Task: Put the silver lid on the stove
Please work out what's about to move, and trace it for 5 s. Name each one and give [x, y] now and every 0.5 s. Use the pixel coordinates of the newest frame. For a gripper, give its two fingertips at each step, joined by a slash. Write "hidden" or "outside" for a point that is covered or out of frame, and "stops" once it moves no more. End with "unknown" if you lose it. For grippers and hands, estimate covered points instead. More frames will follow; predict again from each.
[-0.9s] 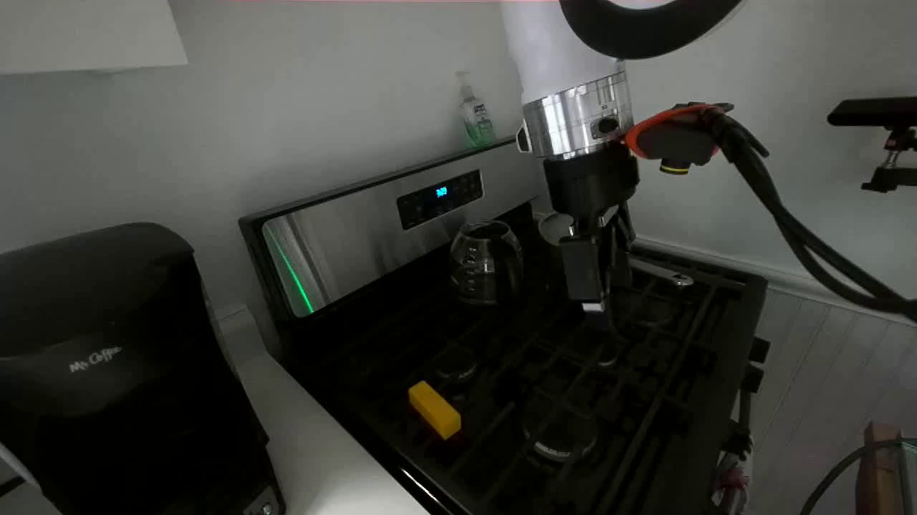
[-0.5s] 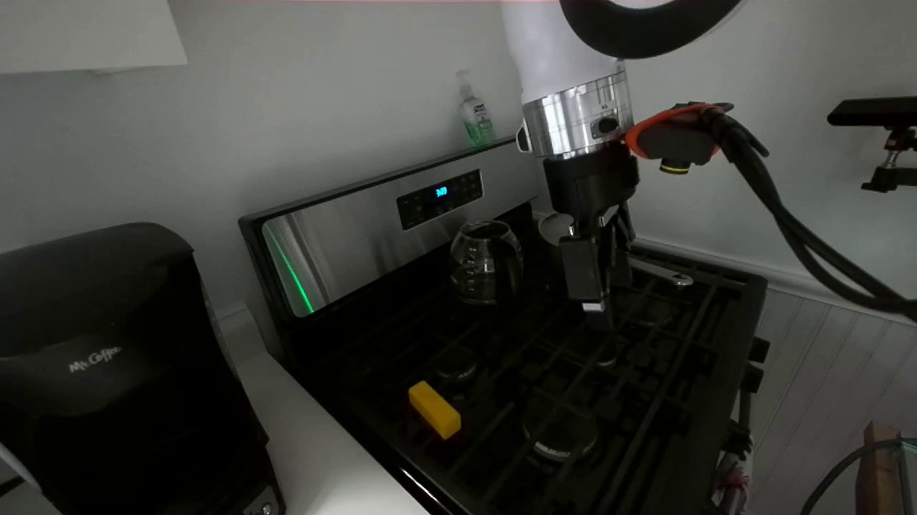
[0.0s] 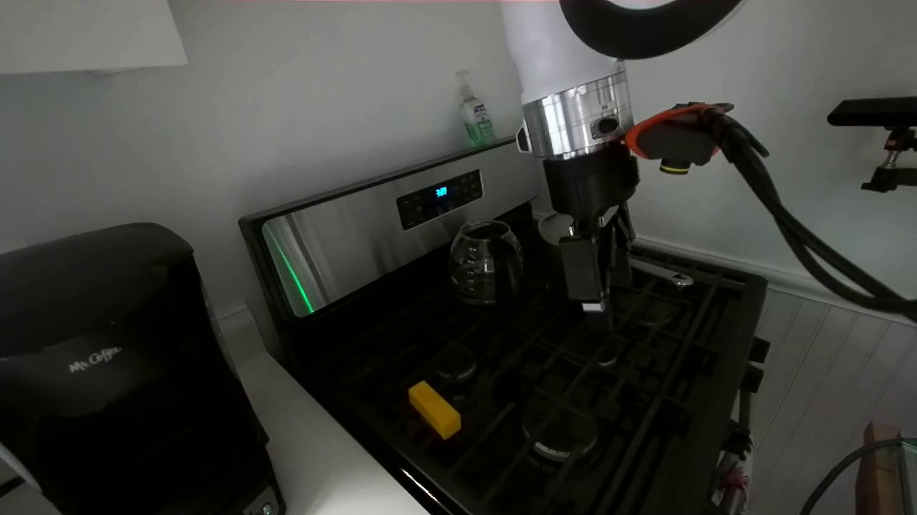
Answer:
silver lid: [586, 230] [586, 230] [586, 230] [586, 230] [586, 230] [586, 230] [586, 230] [586, 230] [584, 225] [577, 204] [580, 202]
gripper: [622, 284]/[603, 325] [598, 315]/[566, 351] [575, 288]/[528, 309] [601, 233]/[549, 246] [615, 199]/[564, 201] [639, 186]/[591, 183] [616, 208]/[571, 205] [605, 214]/[577, 214] [593, 212]/[586, 212] [584, 186]/[576, 186] [586, 170]/[577, 171]

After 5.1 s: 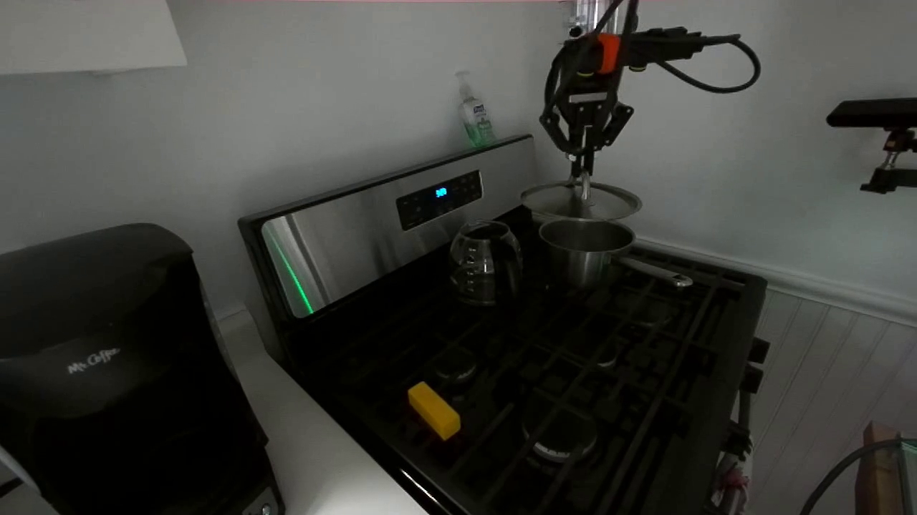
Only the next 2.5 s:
silver lid: [580, 202] [608, 250] [610, 306] [611, 353] [613, 363] [612, 365]
gripper: [588, 173]/[579, 174] [618, 215]/[608, 216] [618, 292]/[608, 293] [621, 329]/[611, 329] [624, 336]/[606, 336] [626, 308]/[583, 308]

